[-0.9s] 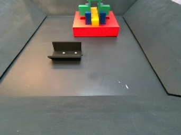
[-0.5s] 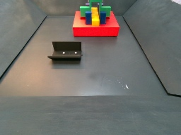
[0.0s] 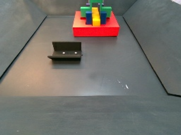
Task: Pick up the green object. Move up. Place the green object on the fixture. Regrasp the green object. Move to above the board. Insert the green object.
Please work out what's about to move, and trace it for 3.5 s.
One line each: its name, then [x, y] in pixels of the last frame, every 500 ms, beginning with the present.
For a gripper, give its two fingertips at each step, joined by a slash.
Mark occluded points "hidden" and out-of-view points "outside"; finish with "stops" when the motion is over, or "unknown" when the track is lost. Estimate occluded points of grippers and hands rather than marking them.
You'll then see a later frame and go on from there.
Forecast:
green arch-shaped block: [96, 8] [96, 8] [96, 8] [96, 8] [95, 9] [95, 9] [95, 11] [95, 13]
gripper: [92, 2]/[99, 2] [92, 2]/[99, 2] [92, 2]/[99, 2] [91, 2]/[98, 2] [91, 2]/[98, 2] [91, 3]/[98, 3] [91, 5]/[98, 5] [90, 9]/[97, 9]

